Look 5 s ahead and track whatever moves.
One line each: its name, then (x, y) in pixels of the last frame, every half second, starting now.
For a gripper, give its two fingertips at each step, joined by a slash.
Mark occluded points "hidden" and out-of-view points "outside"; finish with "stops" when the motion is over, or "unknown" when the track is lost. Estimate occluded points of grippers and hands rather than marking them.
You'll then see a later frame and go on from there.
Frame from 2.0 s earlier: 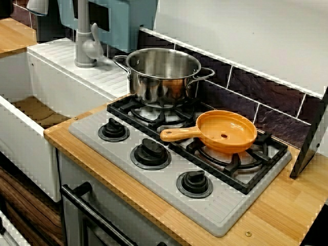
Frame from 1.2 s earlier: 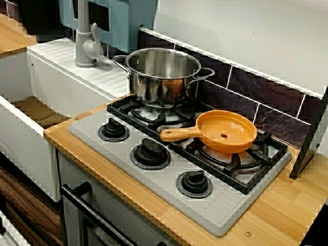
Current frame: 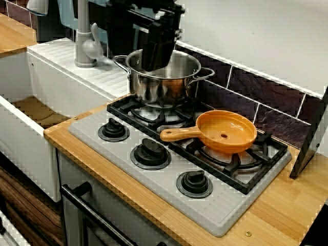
black robot gripper: (121, 51)/(154, 69) (136, 55)/(154, 62) (147, 55)/(164, 62) (169, 58)/(196, 72) (190, 64)/(213, 78) (198, 70)/(208, 74) (182, 72)/(206, 86) (161, 66)/(184, 81) (157, 59)/(180, 74) (169, 62)/(190, 77) (189, 74)/(208, 91)

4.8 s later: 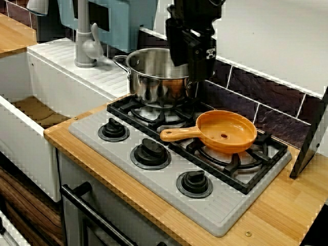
orange frying pan: (216, 132) (216, 132) (216, 132) (216, 132) (216, 132) (216, 132) (217, 133) (215, 130) (217, 111) (221, 89) (225, 65)
black robot gripper: (180, 65)/(200, 80) (200, 85)/(217, 103) (206, 94)/(223, 112) (212, 102)/(230, 122) (221, 118)/(237, 140) (226, 133)/(242, 157) (230, 144)/(242, 163) (232, 142)/(237, 154) (237, 122)/(242, 132) (244, 99)/(248, 108) (251, 74)/(256, 82)

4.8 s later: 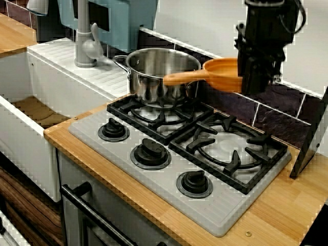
orange frying pan: (223, 75) (229, 48) (235, 21) (231, 20) (219, 37) (219, 55) (207, 82) (205, 105) (212, 121) (217, 131) (217, 139)
black robot gripper: (248, 85)/(252, 94) (256, 57)/(261, 65) (264, 29)/(270, 36) (258, 31)/(263, 38) (241, 51)/(245, 60) (240, 65)/(245, 75) (227, 92)/(232, 103) (225, 116)/(229, 127) (229, 133)/(233, 144) (230, 142)/(233, 155) (229, 143)/(236, 159)

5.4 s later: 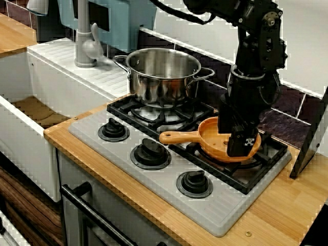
orange frying pan: (218, 139) (218, 139) (218, 139) (218, 139) (218, 139) (217, 140) (212, 141) (217, 130) (233, 97) (240, 80) (242, 73)
black robot gripper: (225, 132)/(238, 156) (210, 115)/(225, 135) (201, 104)/(219, 122) (199, 104)/(219, 122) (197, 113)/(218, 132) (197, 120)/(214, 137) (200, 126)/(206, 132) (206, 112)/(211, 118) (220, 83)/(225, 88) (227, 66)/(232, 71) (230, 58)/(236, 62)

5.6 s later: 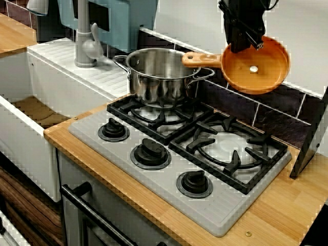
orange frying pan: (245, 65) (239, 73) (239, 74) (234, 88) (225, 112) (220, 125) (216, 137) (214, 142) stops
black robot gripper: (234, 48)/(239, 52) (228, 54)/(233, 59) (229, 55)/(234, 60) (225, 69)/(230, 74) (217, 93)/(221, 99) (212, 102)/(219, 109) (207, 110)/(217, 120) (201, 108)/(213, 120) (194, 99)/(207, 115) (185, 101)/(196, 118) (176, 110)/(183, 128)

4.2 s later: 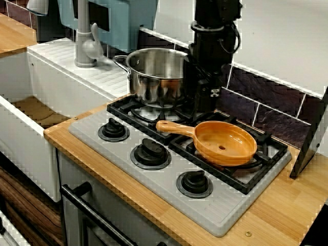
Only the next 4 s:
orange frying pan: (214, 142) (214, 142) (214, 142) (214, 142) (214, 142) (212, 140) (214, 134) (219, 96) (222, 72)
black robot gripper: (191, 96)/(204, 112) (182, 105)/(191, 122) (173, 114)/(177, 132) (173, 120)/(177, 139) (172, 127)/(175, 146) (171, 132)/(172, 145) (171, 132)/(171, 141) (174, 94)/(175, 102) (175, 71)/(178, 78)

